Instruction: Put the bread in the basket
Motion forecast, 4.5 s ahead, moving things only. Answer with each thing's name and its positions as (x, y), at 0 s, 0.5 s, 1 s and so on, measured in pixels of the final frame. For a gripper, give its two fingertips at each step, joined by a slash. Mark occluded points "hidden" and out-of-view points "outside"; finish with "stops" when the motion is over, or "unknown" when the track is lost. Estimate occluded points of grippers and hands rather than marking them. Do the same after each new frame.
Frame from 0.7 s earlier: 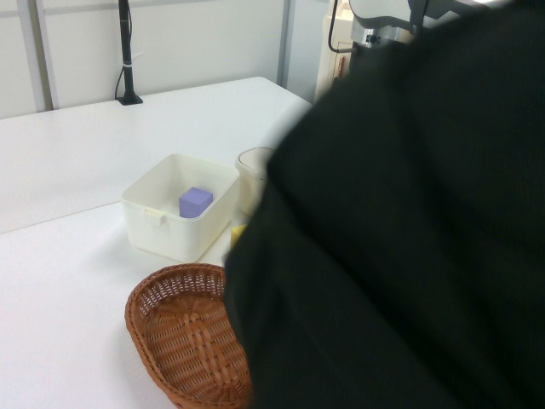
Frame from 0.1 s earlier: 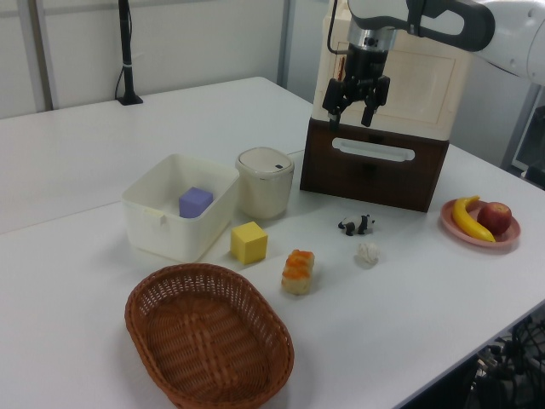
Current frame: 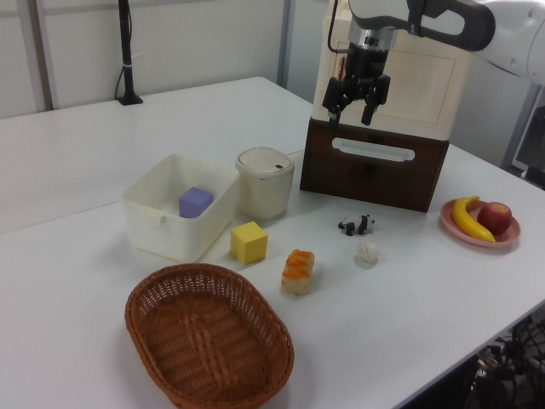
bread roll: (298, 272) (298, 272) (298, 272) (298, 272) (298, 272) (298, 272) (297, 272) (294, 252) (264, 237) (206, 280)
gripper: (364, 124)/(334, 129) (361, 132)/(331, 138) (358, 140)/(330, 146) (364, 154)/(337, 162) (347, 198)/(319, 210) (331, 239)/(291, 243) (311, 272)/(274, 274) (302, 261)/(289, 262) (259, 236)/(251, 236) (252, 248)/(214, 253)

